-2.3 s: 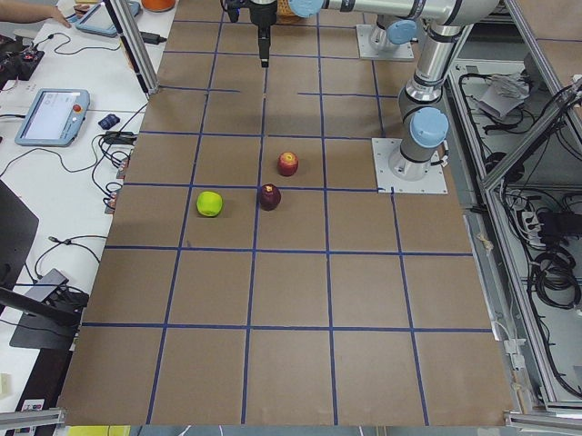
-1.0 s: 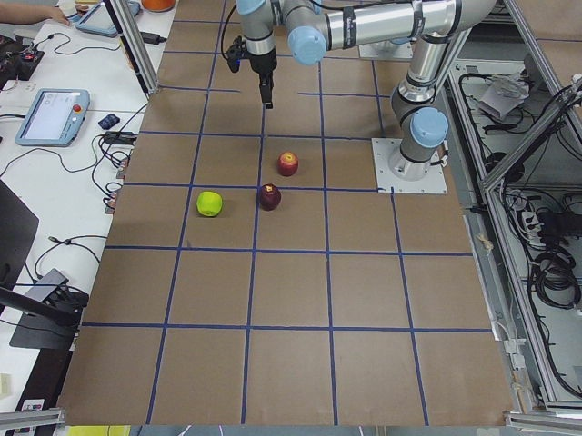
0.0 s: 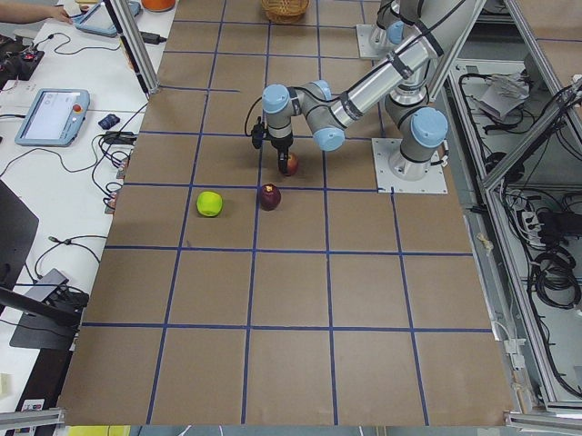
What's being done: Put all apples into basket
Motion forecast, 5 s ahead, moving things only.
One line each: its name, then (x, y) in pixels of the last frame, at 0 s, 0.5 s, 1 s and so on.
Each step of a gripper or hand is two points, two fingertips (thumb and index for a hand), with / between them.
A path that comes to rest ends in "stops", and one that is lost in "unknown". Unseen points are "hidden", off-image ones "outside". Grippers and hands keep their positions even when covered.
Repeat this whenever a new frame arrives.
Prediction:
red-yellow apple: (287, 163) (281, 144) (275, 120) (269, 87) (267, 84) (266, 84) (266, 84) (266, 84) (266, 84) (266, 84) hidden
dark red apple: (269, 196) (269, 196) (269, 196) (269, 196) (269, 196) (269, 196) (269, 196) (269, 196) (269, 196) (265, 182) (257, 148)
person's hand: (69, 16)/(74, 24) (69, 17)/(73, 25) (69, 16)/(72, 24) (71, 12)/(73, 20) (61, 9)/(66, 15) (51, 7)/(58, 10) (48, 8)/(56, 13) (46, 9)/(54, 16) stops
robot's left gripper: (285, 172)/(286, 153) (284, 170)/(284, 153) (272, 120)/(271, 104) (267, 90)/(267, 75) (264, 91)/(264, 74) (248, 96)/(250, 77) (250, 150)/(255, 131) (259, 192)/(264, 170) (262, 202)/(267, 180) (266, 207)/(271, 186) (256, 175)/(261, 158)
robot's right gripper: outside outside outside outside outside outside (267, 0)/outside (255, 50)/(260, 37) (260, 79)/(264, 65) (261, 90)/(265, 77) (259, 85)/(262, 75)

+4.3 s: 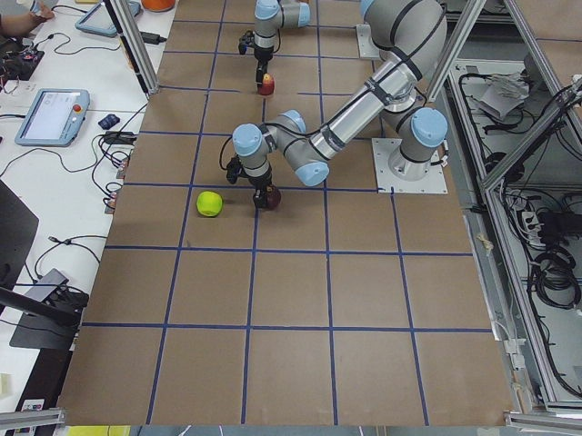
dark red apple: (269, 196) (261, 162) (252, 128) (254, 113) (256, 98) (258, 85) hidden hidden hidden (258, 85) (258, 85)
green apple: (209, 203) (209, 203) (209, 203) (209, 203) (209, 203) (209, 203) (209, 203) (209, 204) (210, 204) (211, 200) (217, 165)
person's hand: (44, 9)/(53, 15) (44, 10)/(53, 16) (45, 10)/(54, 16) (41, 17)/(49, 22) (37, 25)/(43, 28) (34, 31)/(39, 34) stops
robot's left gripper: (265, 206)/(269, 184) (264, 199)/(269, 181) (248, 139)/(253, 123) (256, 98)/(256, 82) (260, 91)/(258, 76) (252, 90)/(250, 73) (232, 122)/(234, 102) (212, 189)/(219, 167) (205, 215)/(213, 192) (206, 213)/(213, 194) (211, 187)/(218, 169)
robot's right gripper: (260, 87)/(264, 74) (261, 89)/(265, 78) (254, 64)/(257, 54) (261, 19)/(261, 10) outside outside outside outside (256, 33)/(262, 24) (251, 69)/(258, 58) (253, 89)/(260, 77)

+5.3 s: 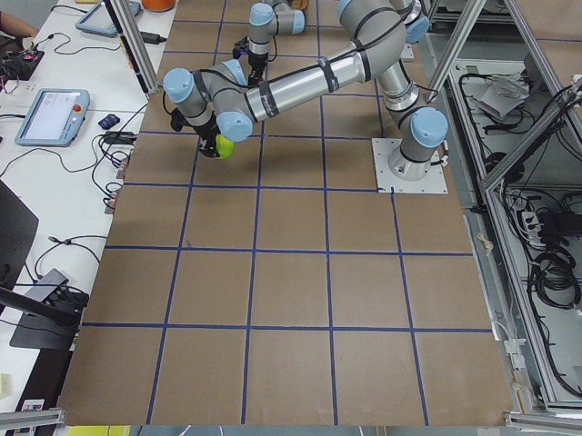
green apple: (221, 145) (235, 117) (247, 94) (252, 88) (255, 83) (253, 83) stops
robot's left gripper: (218, 157)/(224, 140) (238, 131)/(241, 114) (248, 96)/(249, 81) (257, 83)/(256, 70) (255, 91)/(254, 76) (250, 82)/(248, 66) (257, 67)/(258, 49) (268, 67)/(269, 47) (267, 75)/(268, 57) stops
robot's right gripper: (253, 94)/(259, 83) (251, 72)/(256, 62) (257, 18)/(259, 7) (277, 5)/outside (283, 2)/outside (280, 1)/outside outside (268, 13)/(267, 3) (246, 41)/(250, 30) (234, 74)/(240, 63) (241, 90)/(244, 77)

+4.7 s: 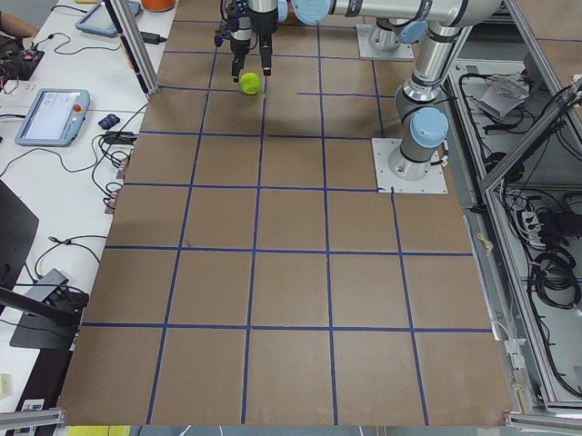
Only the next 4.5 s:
robot's right gripper: (236, 82)/(241, 70) (245, 93)/(245, 79) (251, 93)/(250, 80) (244, 60)/(245, 49) (254, 9)/outside outside outside outside outside outside

